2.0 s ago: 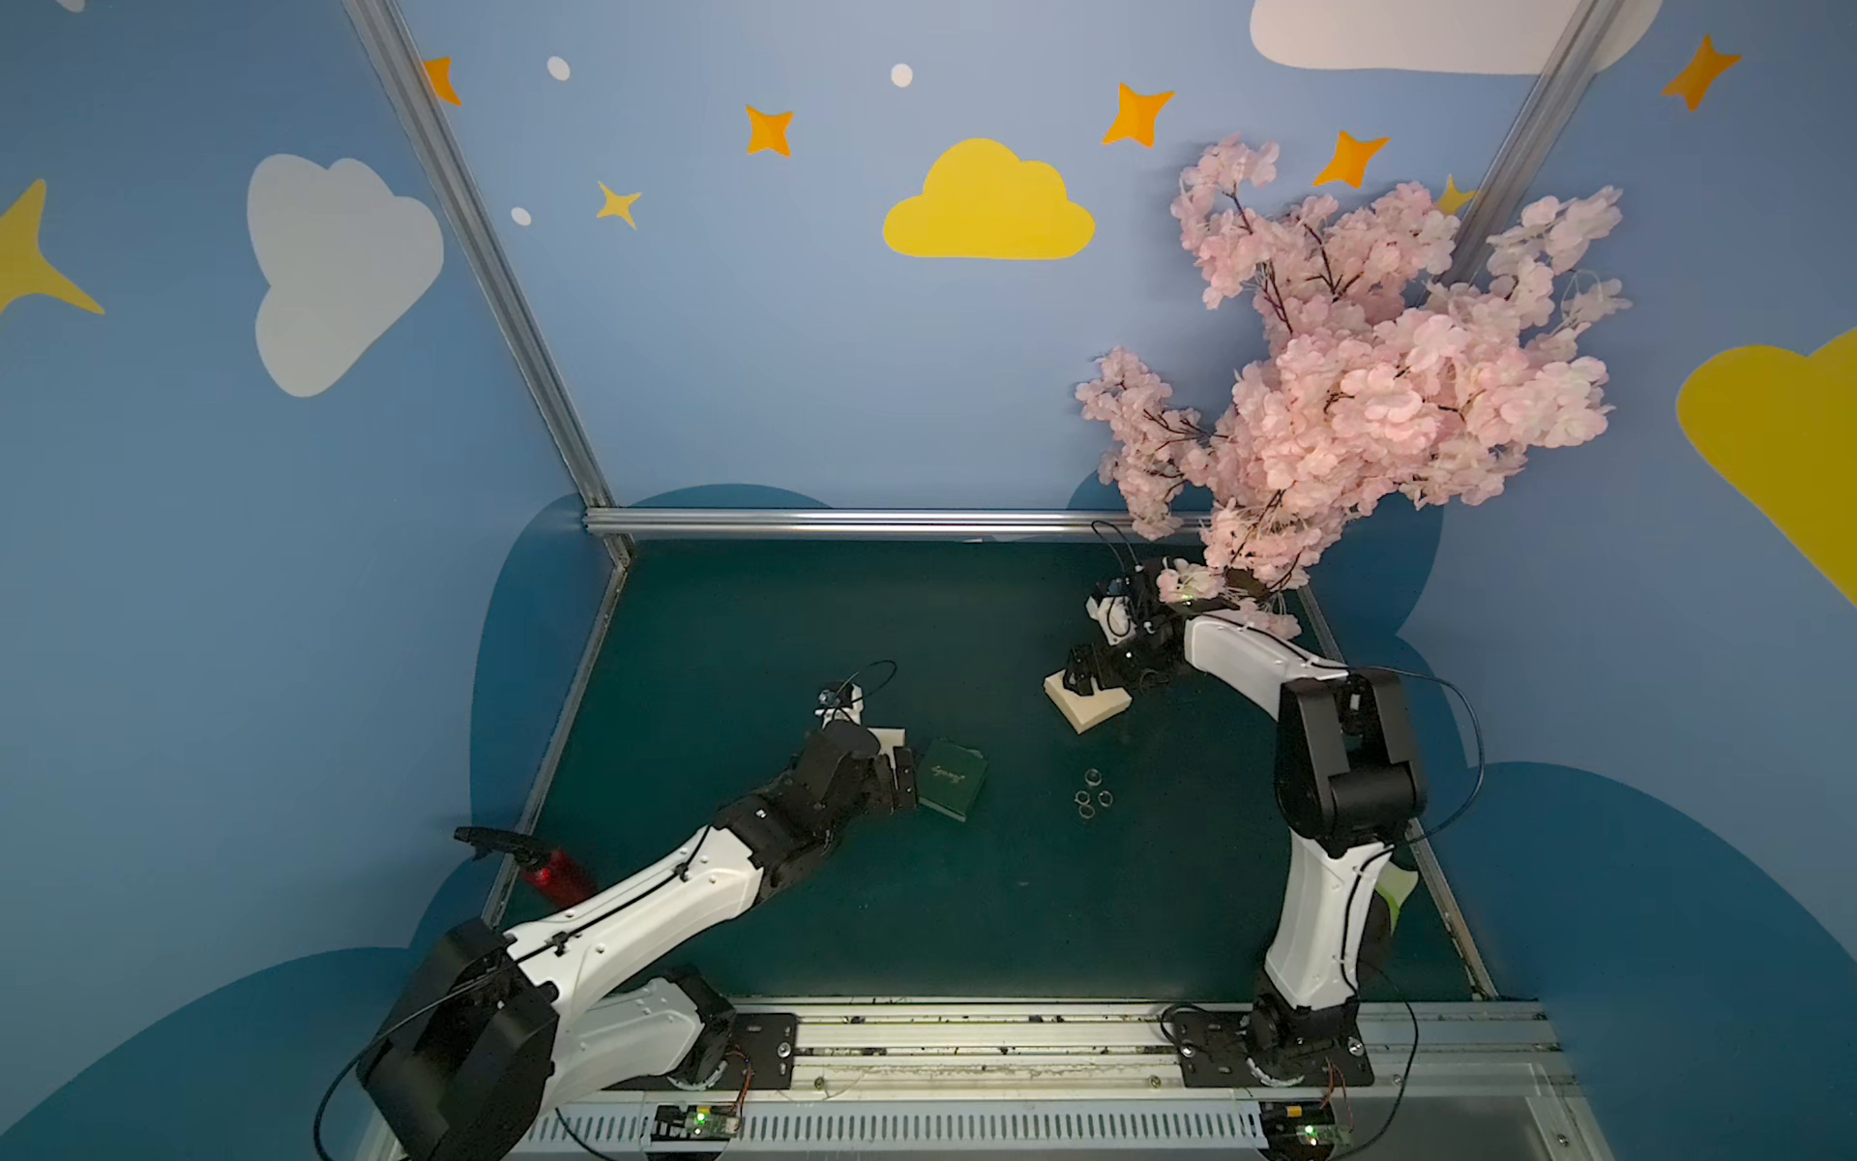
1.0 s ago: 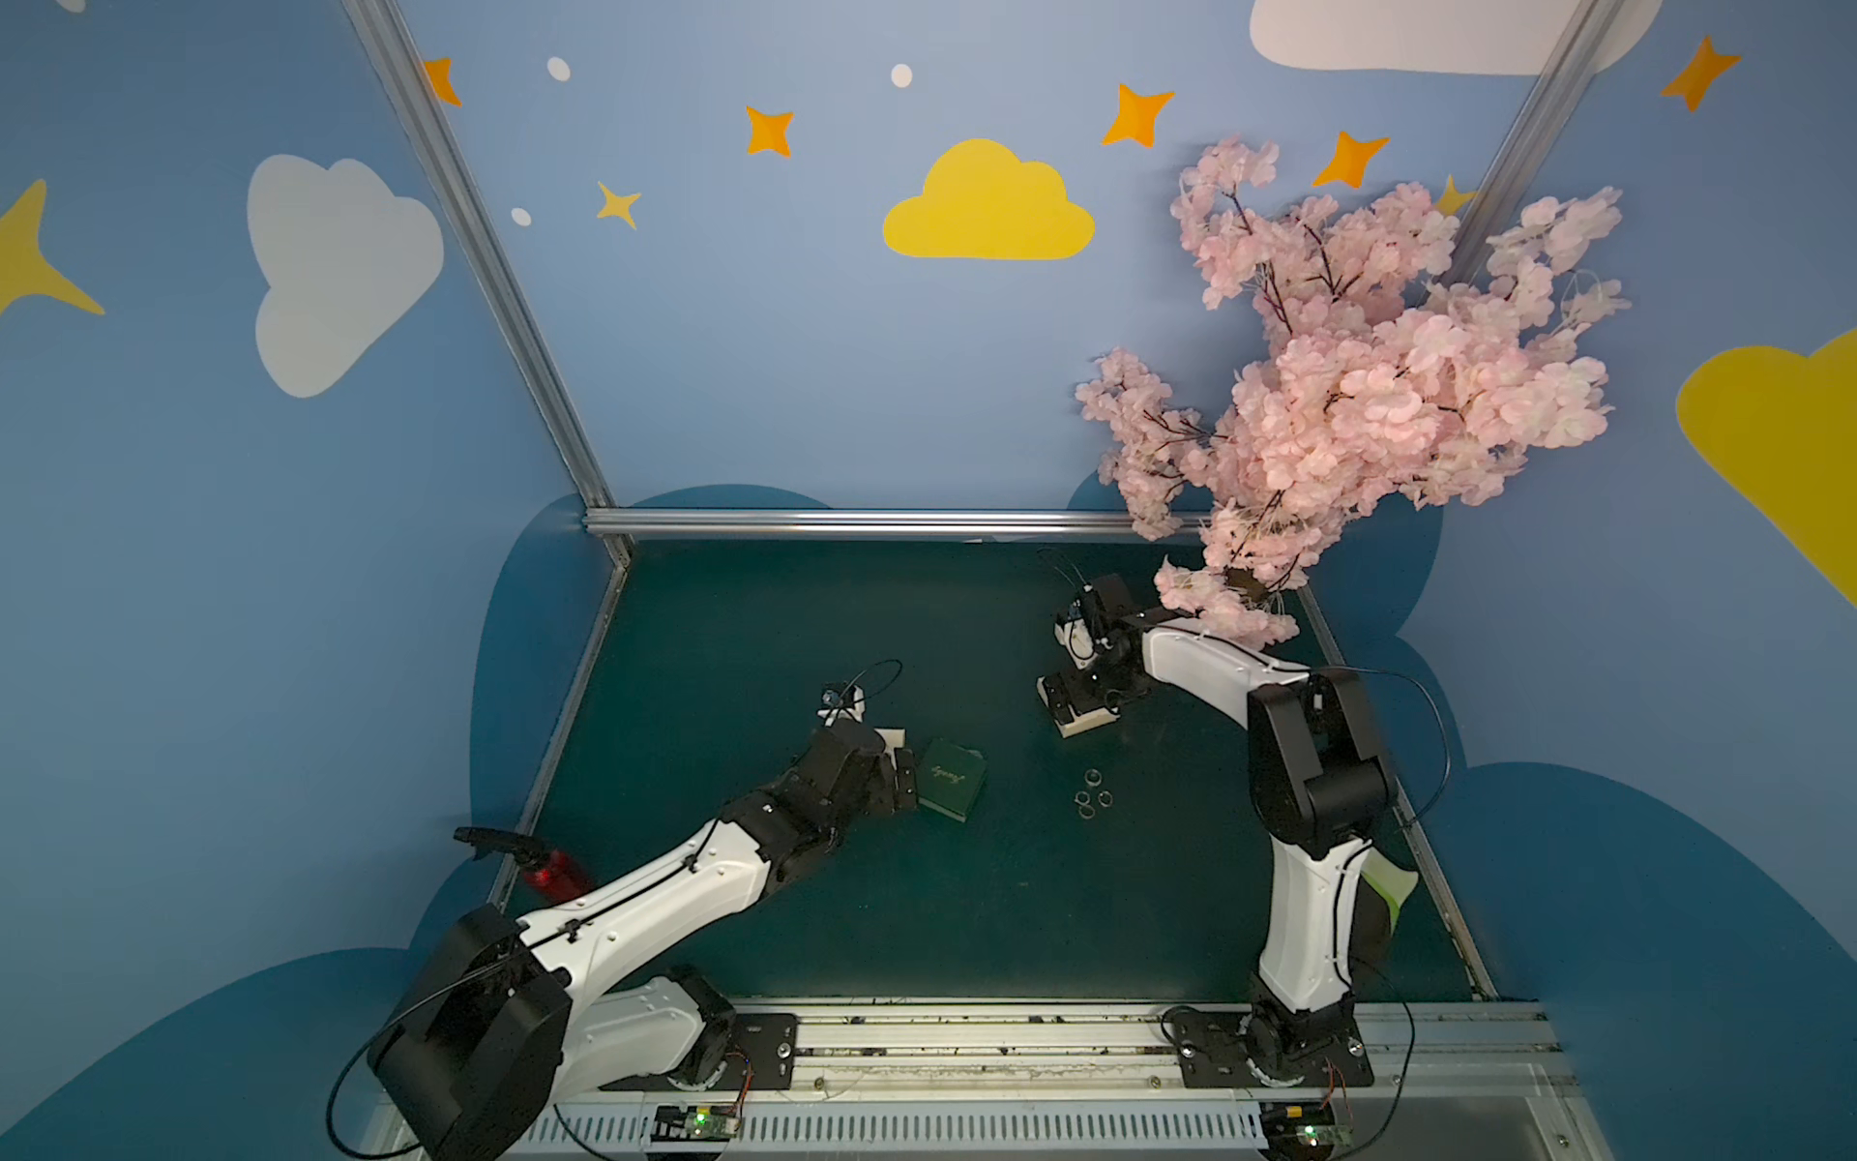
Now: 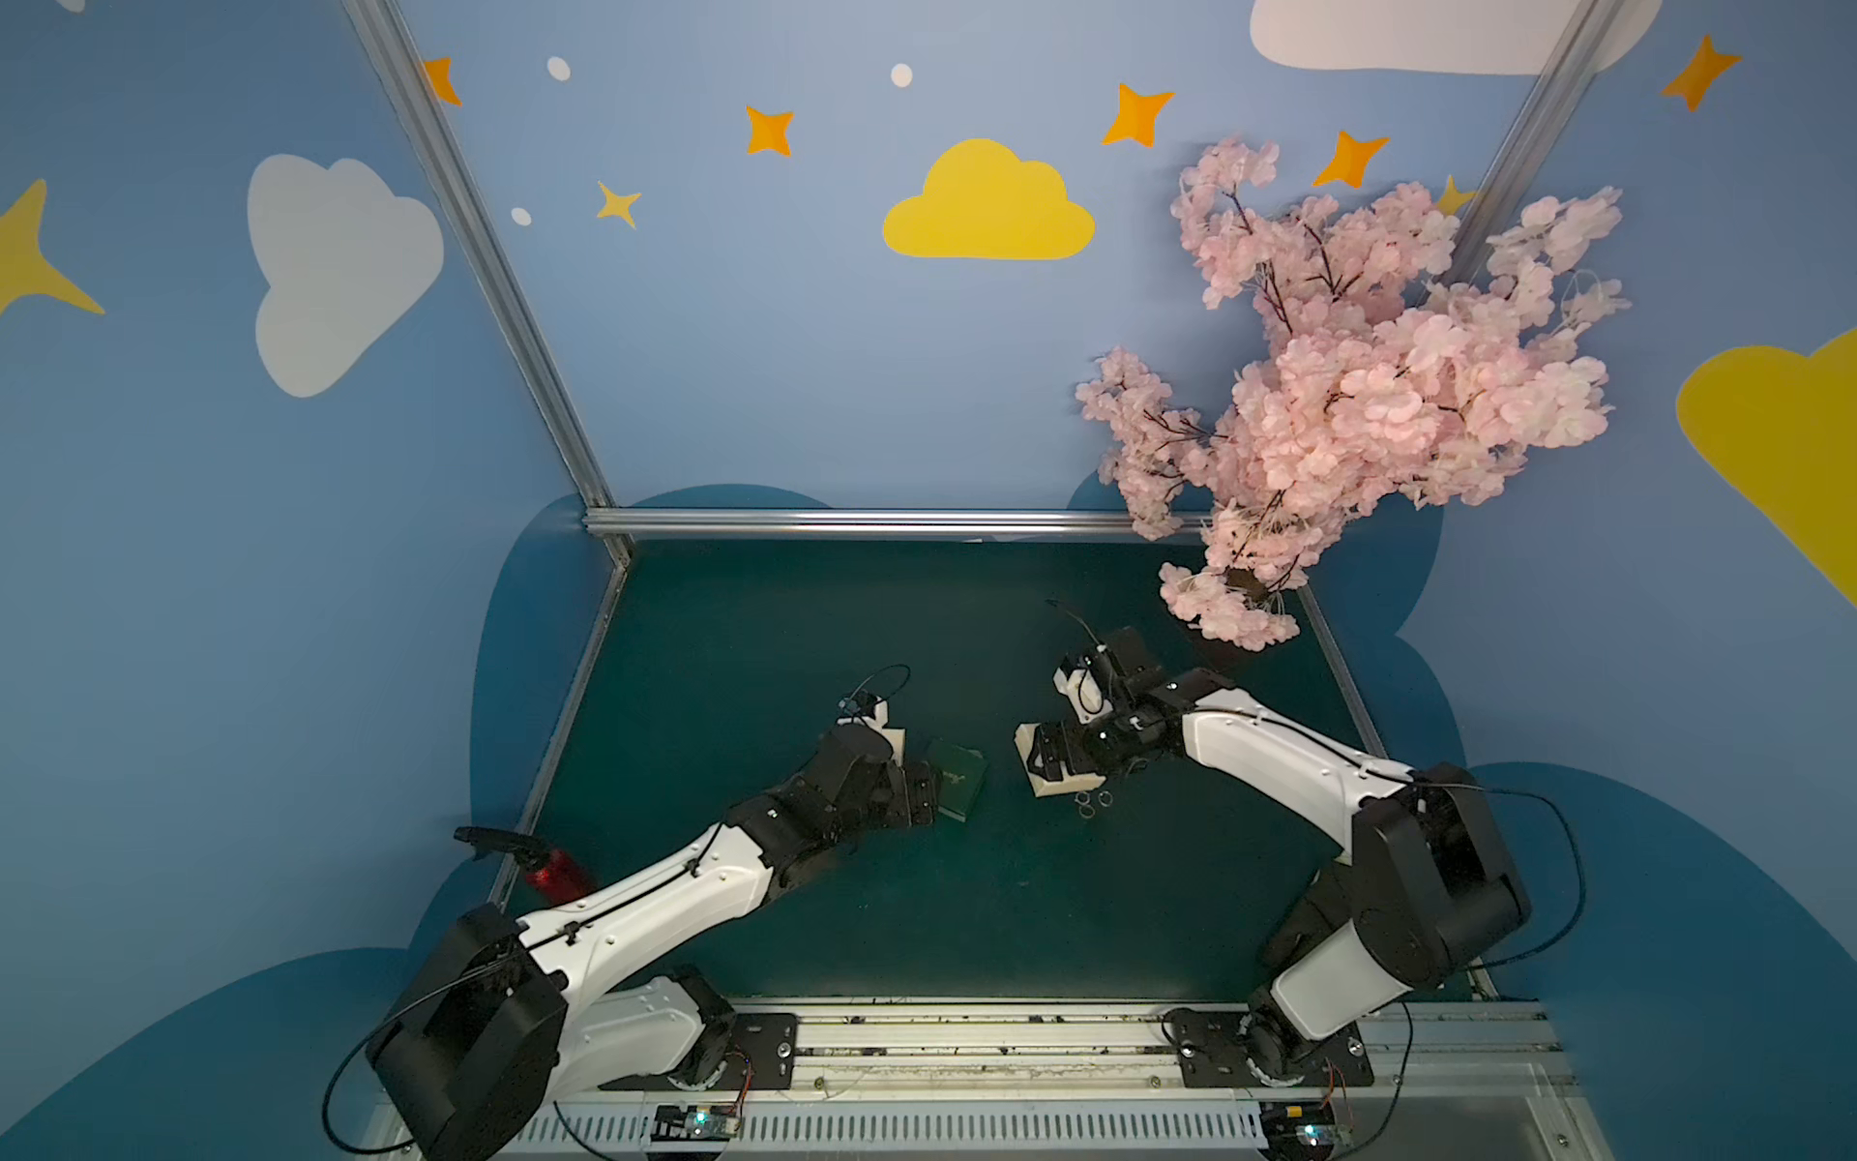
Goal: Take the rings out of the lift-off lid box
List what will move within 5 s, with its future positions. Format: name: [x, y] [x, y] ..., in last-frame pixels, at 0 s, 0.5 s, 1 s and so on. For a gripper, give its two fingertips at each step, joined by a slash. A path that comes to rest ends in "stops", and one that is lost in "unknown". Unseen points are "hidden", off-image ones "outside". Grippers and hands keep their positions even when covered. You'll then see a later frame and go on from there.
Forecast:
cream box lid: [1059, 755] [1048, 795] [1034, 801] [1036, 804] [1044, 804] [1047, 809] [1044, 806] stops
cream box base with black insert: [1059, 763] [1048, 801] [1034, 807] [1033, 810] [1041, 810] [1044, 815] [1041, 812] stops
left gripper: [937, 769]/[931, 821] [957, 801]/[952, 850] [977, 812]/[971, 859] [975, 818]/[972, 862] [967, 781]/[964, 824] [961, 761]/[956, 802] [959, 769]/[953, 812] [969, 784]/[960, 824] stops
right gripper: [1048, 781]/[1033, 743] [1036, 813]/[1024, 778] [1025, 818]/[1013, 783] [1024, 821]/[1013, 784] [1032, 821]/[1021, 784] [1035, 826]/[1024, 788] [1032, 823]/[1020, 786] stops

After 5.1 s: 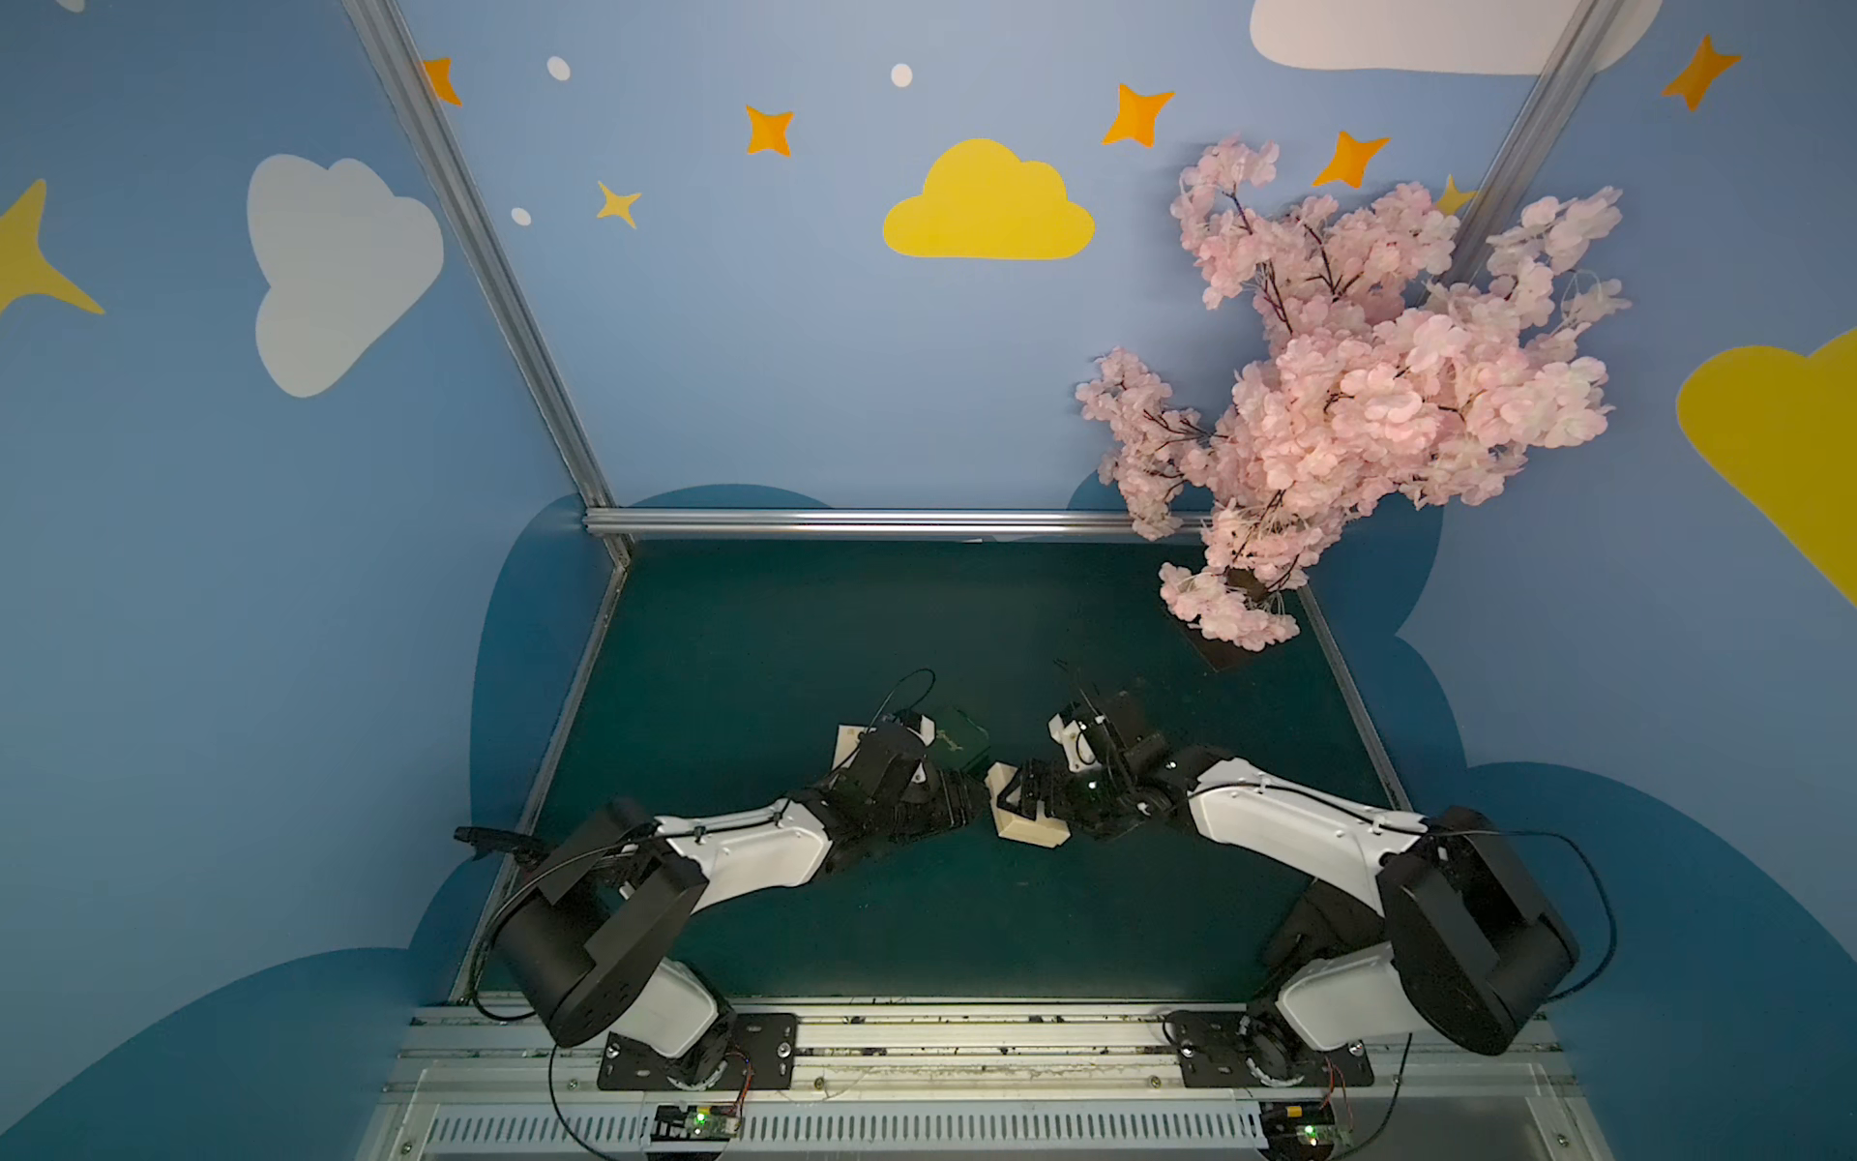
cream box lid: [1030, 801] [1024, 804] [1024, 804] [1024, 805] [1024, 807] [1022, 808] [1021, 797] [1029, 764] [1035, 732] stops
left gripper: [984, 784]/[975, 821] [981, 784]/[975, 821] [984, 784]/[975, 824] [984, 788]/[979, 825] [984, 789]/[981, 828] [978, 792]/[973, 832] [959, 790]/[955, 833] [934, 778]/[943, 826] [922, 780]/[931, 829] stops
right gripper: [1018, 819]/[1007, 784] [1016, 819]/[1001, 784] [1013, 819]/[1001, 784] [1014, 819]/[1002, 784] [1016, 819]/[1004, 784] [1014, 820]/[1003, 785] [1016, 810]/[1004, 774] [1025, 781]/[1011, 743] [1027, 740]/[1015, 707] [1026, 764]/[1015, 734] [1025, 805]/[1013, 778]

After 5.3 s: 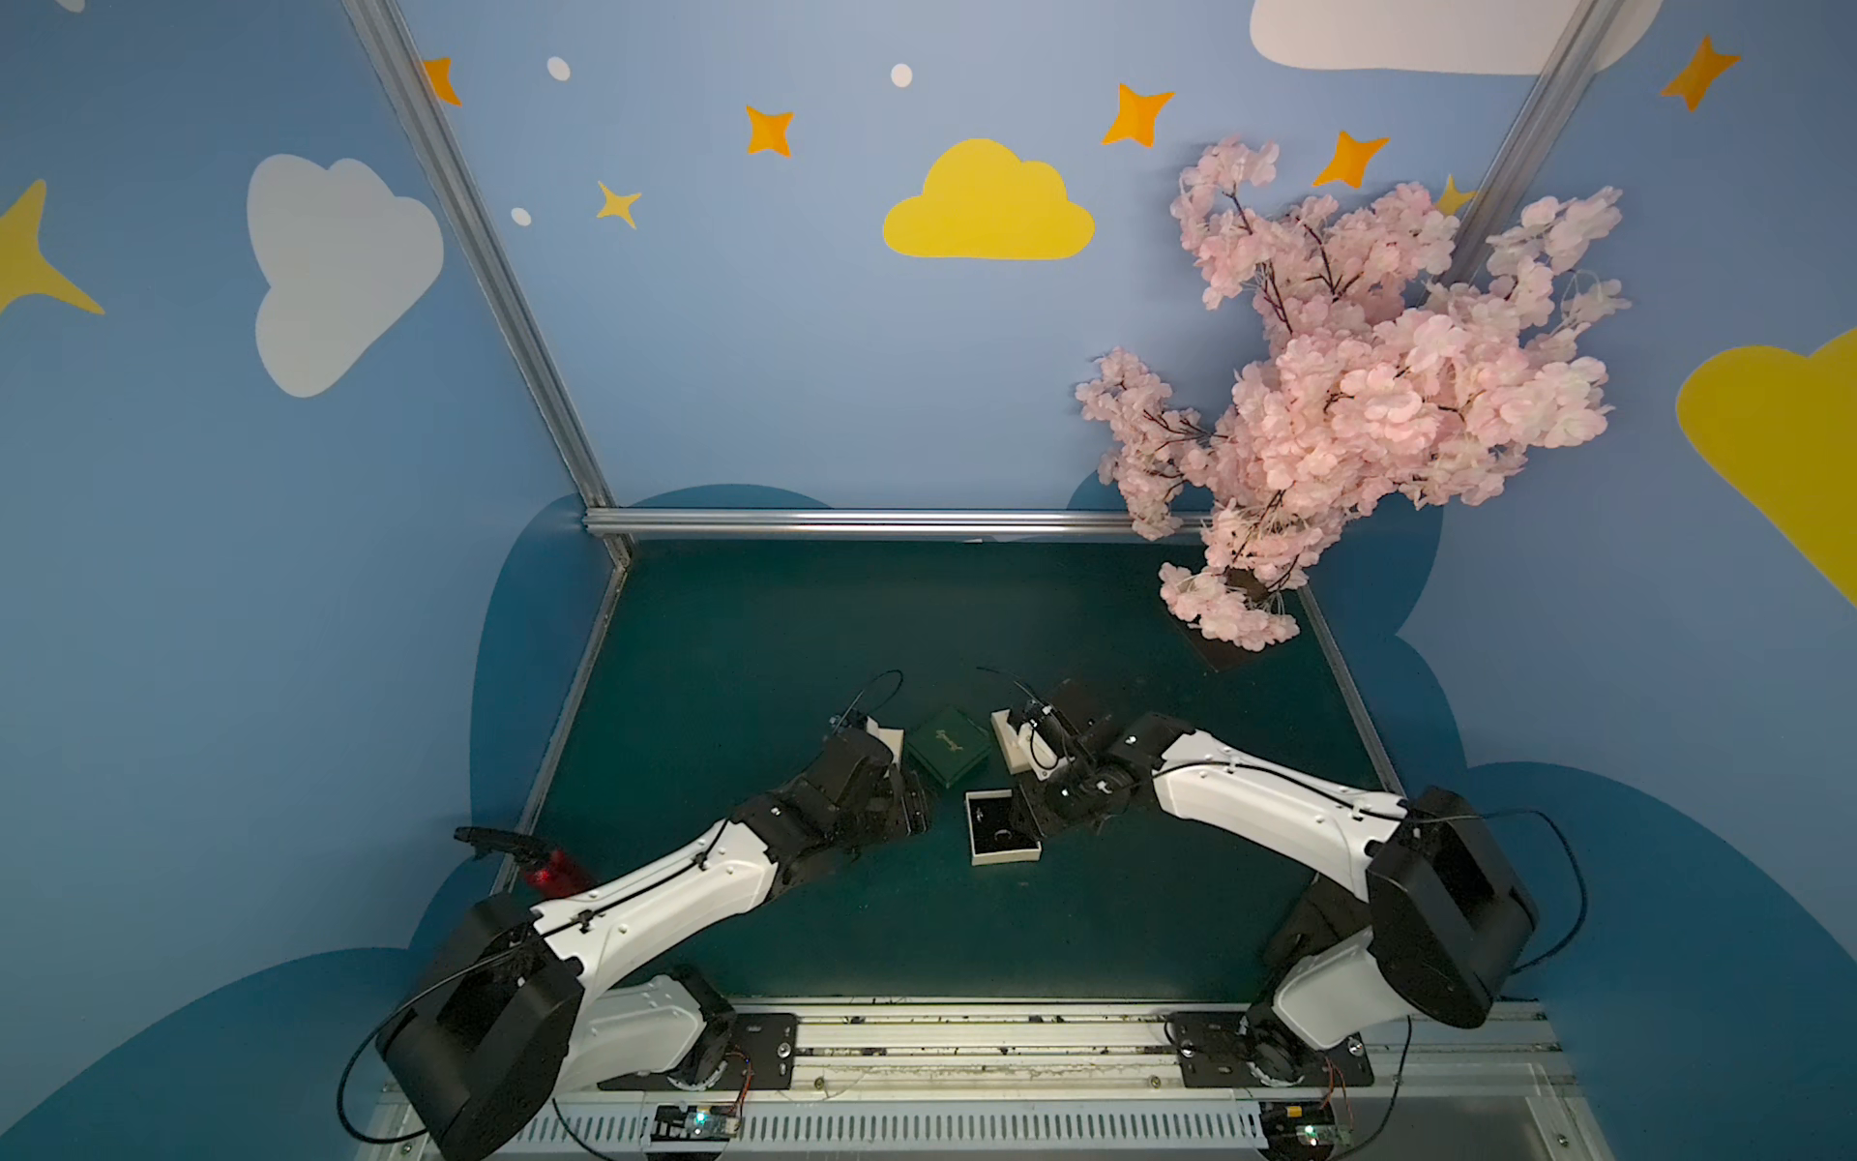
left gripper: [917, 784]/[923, 830] [911, 785]/[918, 831] [905, 786]/[913, 832] [900, 787]/[908, 833] [900, 788]/[908, 835] [904, 789]/[913, 834] [929, 789]/[936, 830] [957, 786]/[959, 824] stops
right gripper: [1024, 830]/[1013, 804] [1013, 831]/[1000, 808] [1001, 832]/[987, 812] [989, 833]/[975, 816] [986, 833]/[971, 816] [987, 833]/[972, 816] [993, 828]/[977, 812] [995, 819]/[980, 806] stops

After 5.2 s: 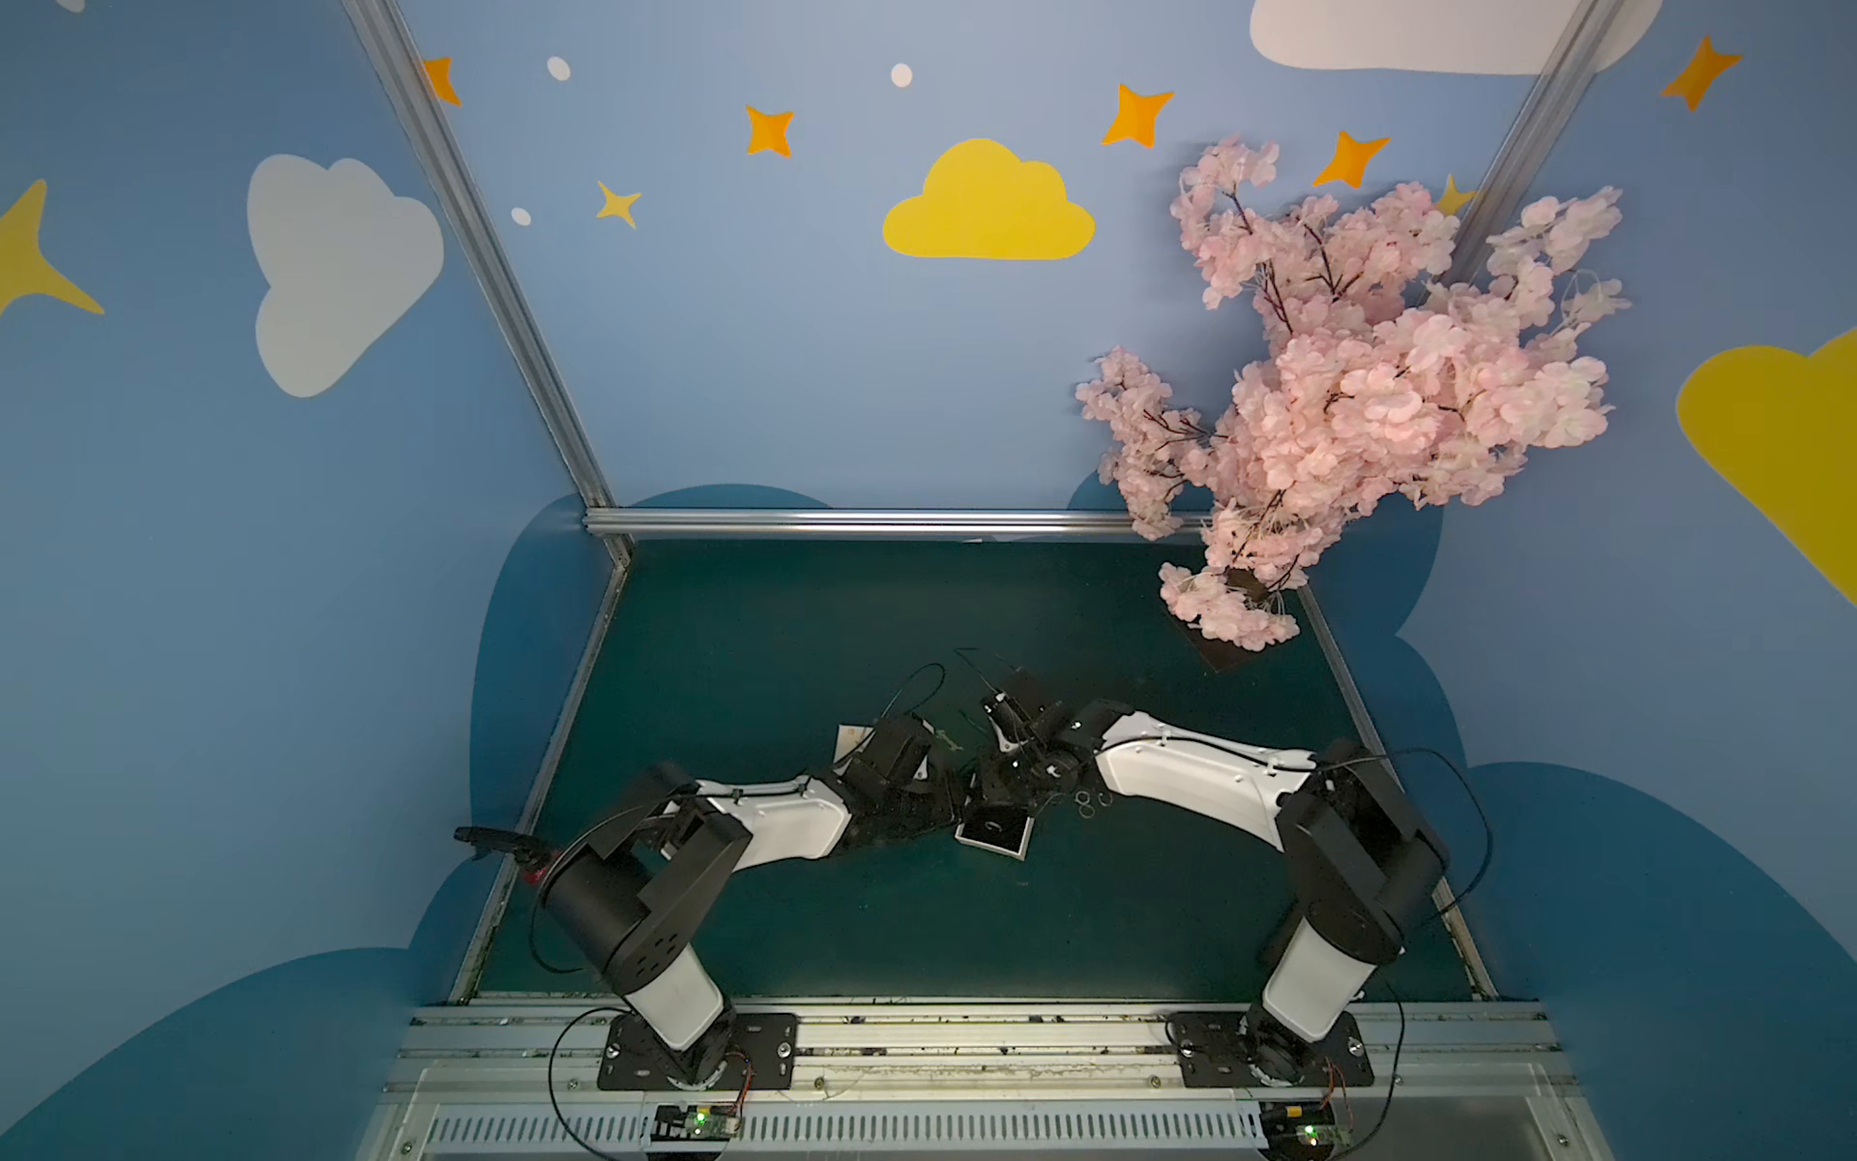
right gripper: [995, 810]/[984, 798] [995, 810]/[984, 798] [998, 812]/[986, 801] [998, 813]/[989, 801] [1004, 799]/[995, 790] [1004, 798]/[996, 789] [1009, 791]/[1000, 782] [1028, 777]/[1019, 765] [1074, 786]/[1064, 773] [1100, 794]/[1090, 778] [1085, 798]/[1077, 778]

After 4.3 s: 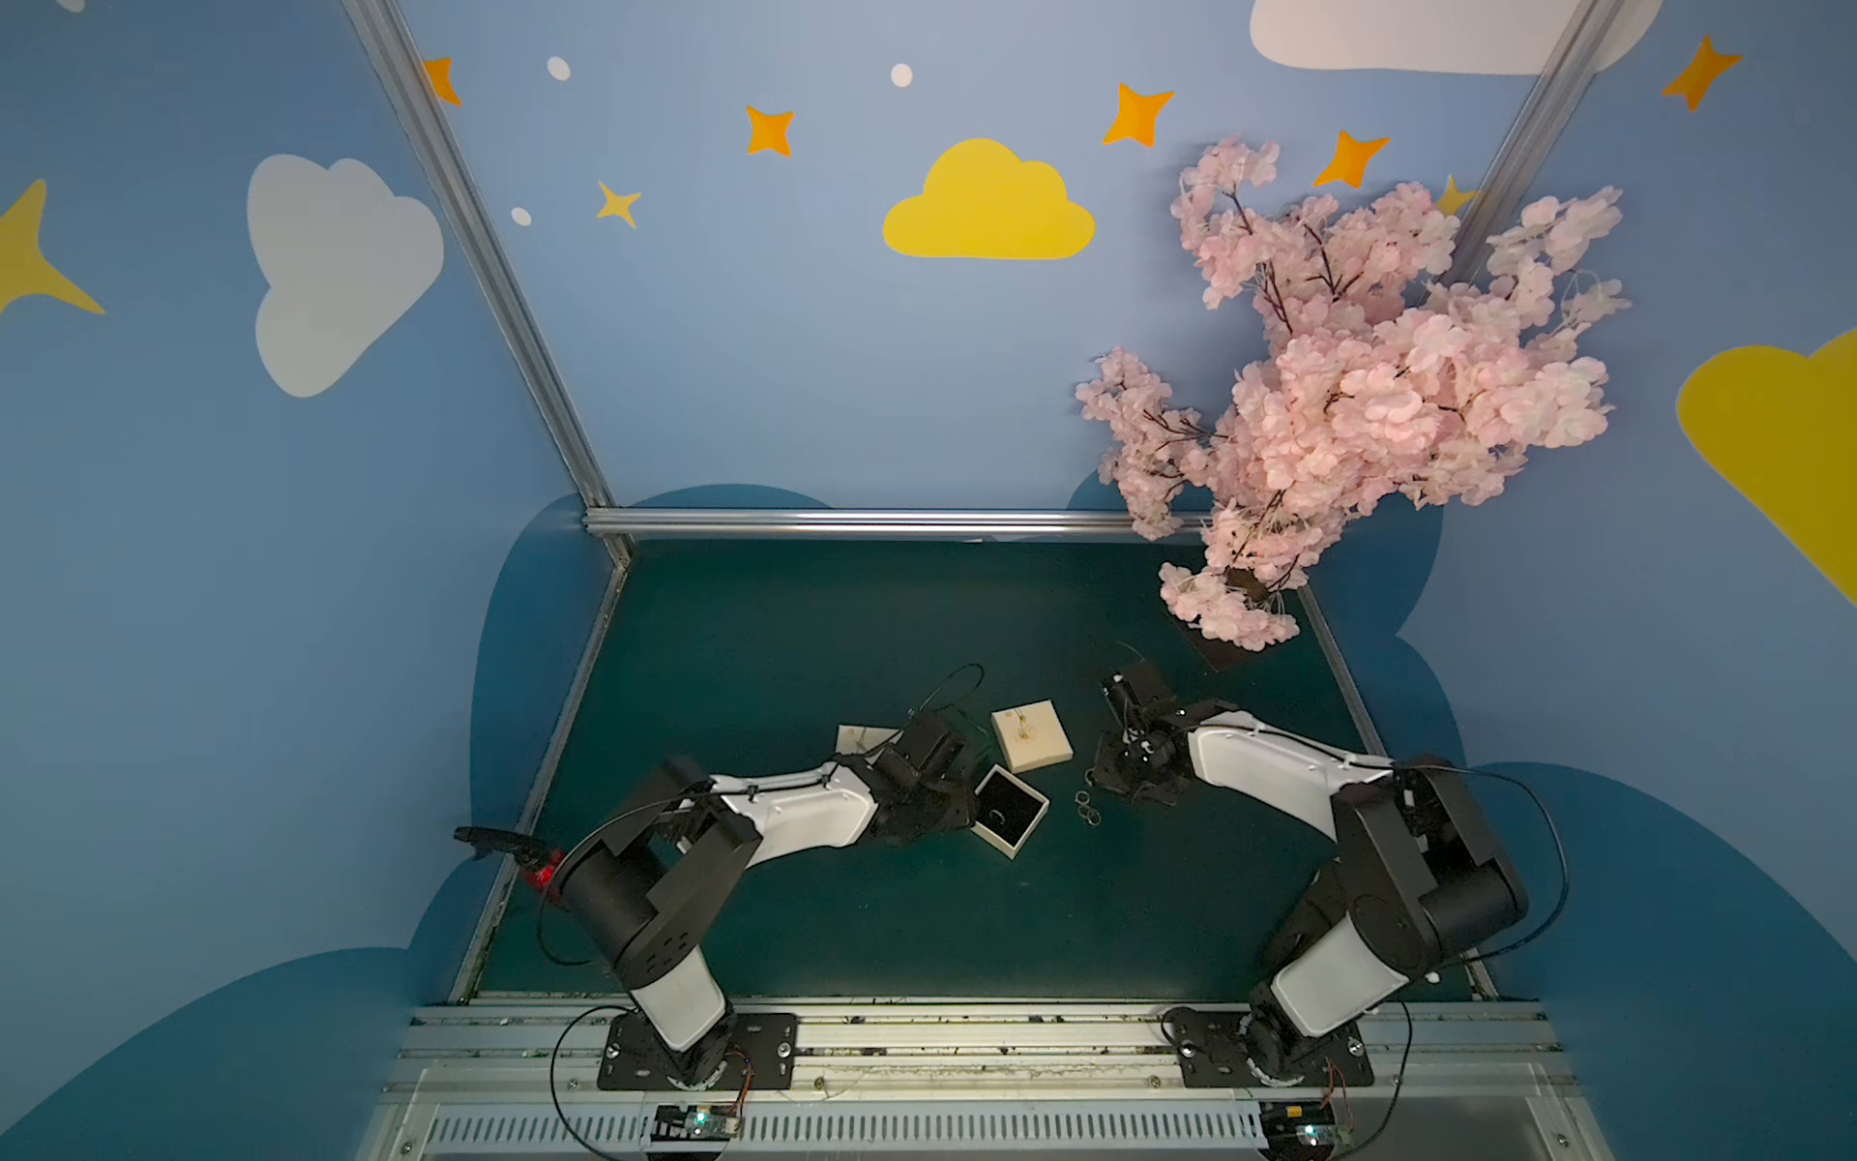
left gripper: [984, 781]/[975, 819] [971, 776]/[962, 812] [943, 771]/[942, 816] [920, 771]/[927, 822] [912, 772]/[919, 824] [916, 772]/[922, 822] [953, 772]/[955, 811] stops
right gripper: [1105, 792]/[1094, 778] [1090, 797]/[1081, 778] [1047, 818]/[1036, 795] [1014, 823]/[1002, 804] [1001, 819]/[989, 802] [998, 819]/[986, 801] [996, 819]/[986, 801] [992, 818]/[986, 801] [988, 814]/[982, 799] [989, 810]/[983, 796] [1022, 798]/[1014, 784]

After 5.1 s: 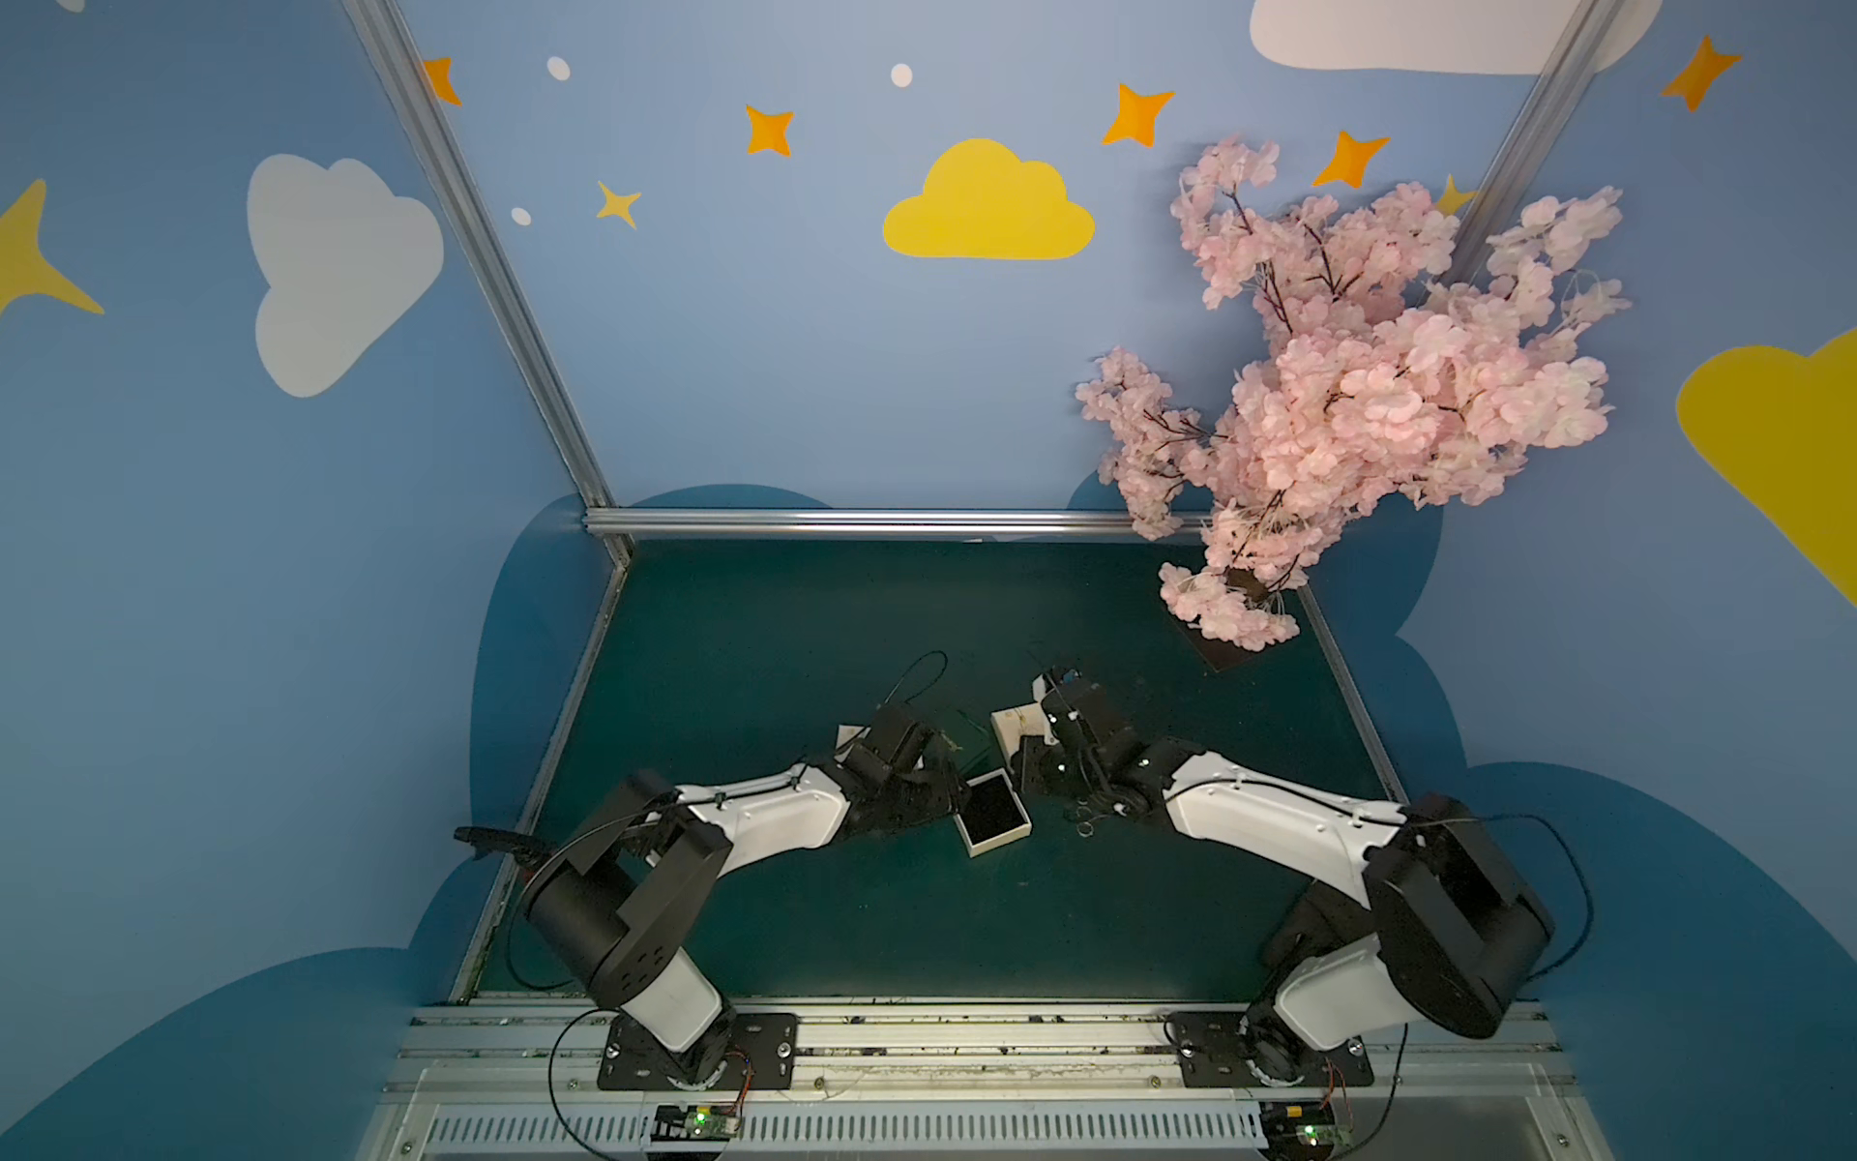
left gripper: [963, 778]/[960, 813] [981, 752]/[972, 784] [986, 749]/[978, 783] [976, 743]/[970, 781] [961, 737]/[959, 781] [951, 735]/[950, 781] stops
right gripper: [1030, 795]/[1021, 781] [1143, 827]/[1134, 810] [1139, 822]/[1127, 804] [1094, 787]/[1080, 758] [1028, 757]/[1013, 722] [1017, 756]/[1001, 719] [1009, 754]/[992, 716] [1007, 752]/[990, 715] [1007, 751]/[990, 714] [1013, 749]/[996, 714] [1033, 749]/[1018, 711]

